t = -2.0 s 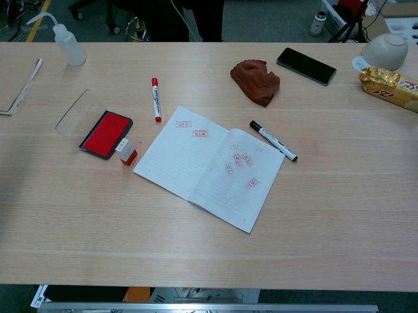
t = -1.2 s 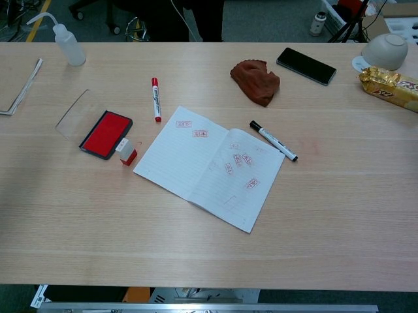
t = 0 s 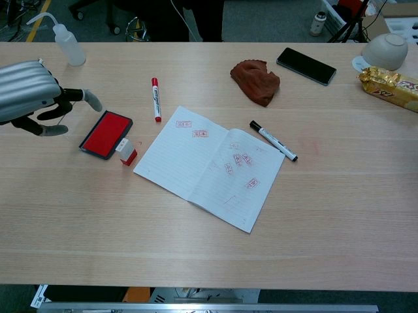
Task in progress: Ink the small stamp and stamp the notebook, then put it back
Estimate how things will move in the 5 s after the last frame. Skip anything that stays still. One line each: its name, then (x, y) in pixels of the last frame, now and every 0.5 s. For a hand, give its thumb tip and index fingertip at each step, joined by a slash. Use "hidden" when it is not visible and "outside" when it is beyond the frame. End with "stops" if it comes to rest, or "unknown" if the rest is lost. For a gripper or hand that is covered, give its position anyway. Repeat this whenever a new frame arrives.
small white and red stamp: (127, 152) (127, 152) (127, 152) (127, 152) (127, 152) (121, 152) (117, 154) (118, 154) (121, 153) (125, 153) (125, 153)
five-fingered robot hand: (67, 129)/(100, 110) (83, 134)/(108, 128) (97, 138)/(120, 134) (104, 142)/(127, 137) (108, 145)/(131, 141) (101, 151)/(124, 146) (98, 155)/(120, 151) (104, 152)/(124, 149) (112, 153)/(128, 149) (117, 149)/(134, 145) (114, 153)/(129, 150)

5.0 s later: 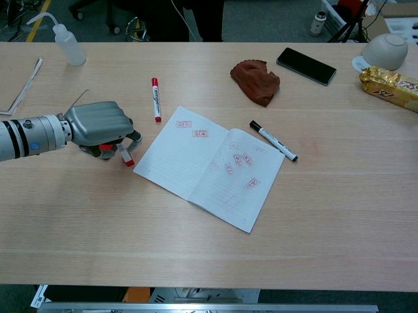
small white and red stamp: (125, 153) (125, 153) (124, 153) (124, 154) (124, 154) (124, 153) (122, 129) (115, 125) stops
five-fingered robot hand: (114, 153)/(129, 150) (116, 151)/(128, 150) (117, 152)/(129, 152) (117, 153)/(128, 153) (117, 152)/(127, 153) (117, 149)/(127, 149) (115, 126)/(125, 126) (108, 121)/(118, 121) (107, 122)/(117, 123) stops

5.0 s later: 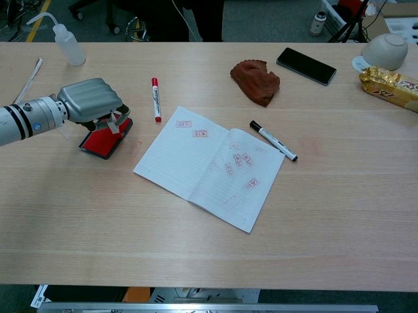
small white and red stamp: (115, 127) (132, 136) (152, 150) (153, 155) (151, 157) (152, 158) (148, 156) (130, 147) (121, 151) (147, 164) (159, 166)
five-fingered robot hand: (108, 124)/(117, 125) (124, 133)/(134, 133) (144, 147)/(154, 146) (147, 152)/(156, 152) (145, 156)/(154, 156) (146, 158)/(155, 157) (142, 156)/(152, 155) (123, 146)/(132, 144) (113, 150)/(123, 148) (138, 162)/(149, 160) (151, 165)/(161, 163)

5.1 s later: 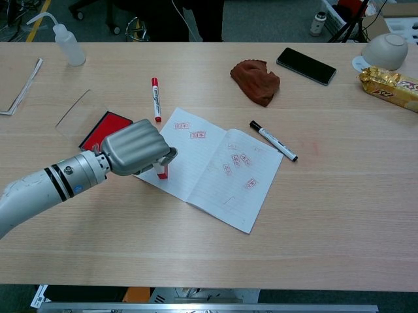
small white and red stamp: (161, 166) (161, 170) (162, 170) (151, 154) (123, 151) (108, 163) (108, 167) (110, 166) stops
five-fingered robot hand: (153, 166)/(163, 164) (155, 171)/(165, 170) (155, 171)/(165, 170) (142, 153)/(153, 151) (114, 150)/(125, 147) (99, 162)/(110, 160) (99, 167)/(110, 164) (101, 165)/(114, 161) (94, 155)/(111, 146) (63, 122)/(86, 104) outside

